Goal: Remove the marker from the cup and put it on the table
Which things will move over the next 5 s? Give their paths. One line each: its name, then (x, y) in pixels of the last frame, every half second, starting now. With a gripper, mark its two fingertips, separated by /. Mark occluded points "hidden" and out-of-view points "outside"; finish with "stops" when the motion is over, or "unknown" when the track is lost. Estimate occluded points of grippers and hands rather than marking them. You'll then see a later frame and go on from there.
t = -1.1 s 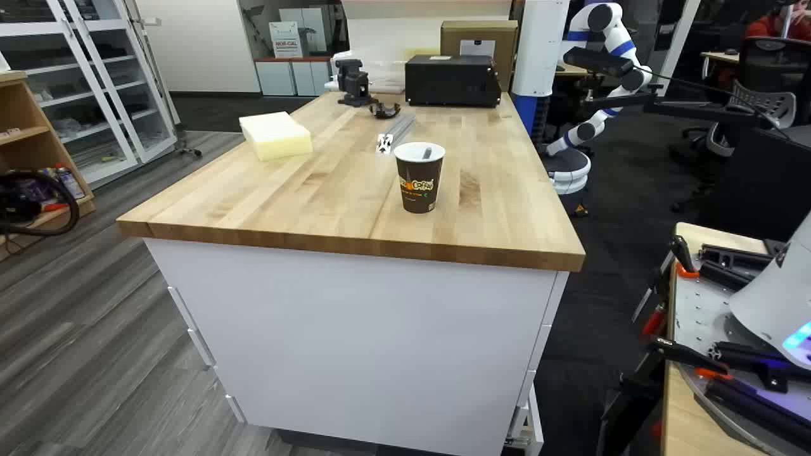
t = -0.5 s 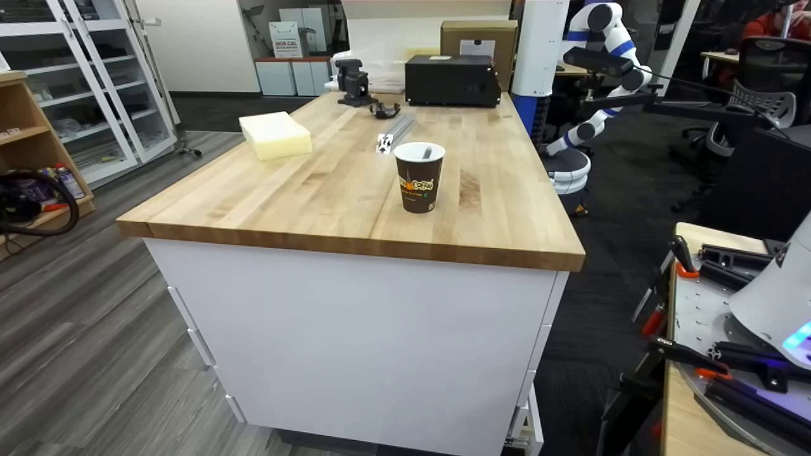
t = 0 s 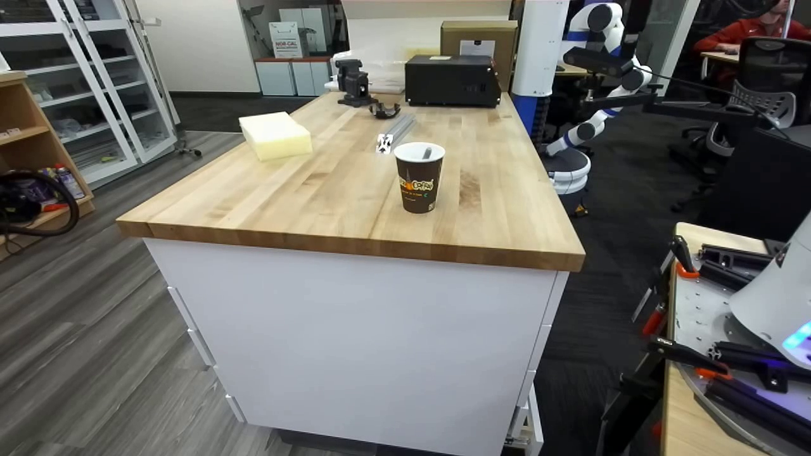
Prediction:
gray marker with black cap: (419, 176) (419, 176) (419, 176) (419, 176) (419, 176) (419, 176) (419, 176) (416, 179) (405, 183) (406, 179) (406, 166)
dark brown paper cup: (419, 176) (419, 176) (419, 176) (419, 176) (419, 176) (419, 176) (419, 176) (414, 177) (392, 186) stops
gripper: (625, 46)/(624, 58) (546, 73)/(547, 83) (488, 91)/(494, 100) (449, 115)/(460, 124) (437, 132)/(452, 141) (426, 136)/(441, 148) (426, 153)/(437, 164) (427, 158)/(432, 162) (428, 158)/(430, 160) (427, 155)/(429, 158) (430, 141)/(432, 143)

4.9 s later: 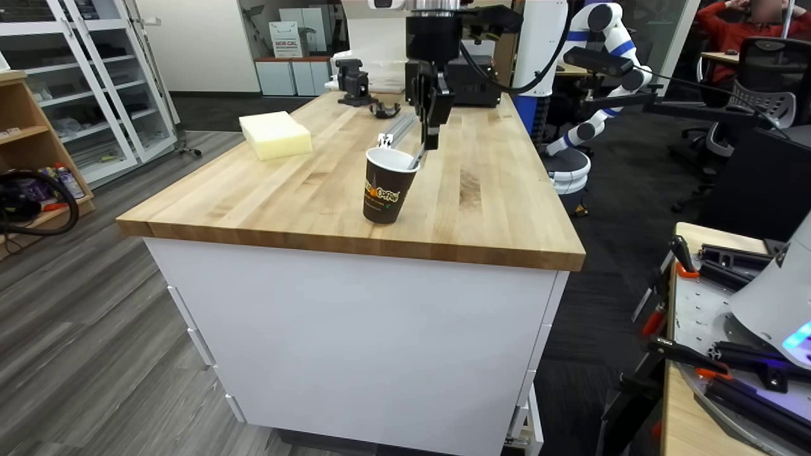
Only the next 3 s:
gray marker with black cap: (407, 172) (402, 148) (393, 117) (406, 76) (440, 82) (471, 131) (495, 166)
gripper: (428, 146)/(430, 148) (428, 121)/(430, 123) (416, 87)/(418, 89) (430, 49)/(430, 50) (463, 60)/(462, 62) (479, 70)/(476, 74) (485, 66)/(473, 75)

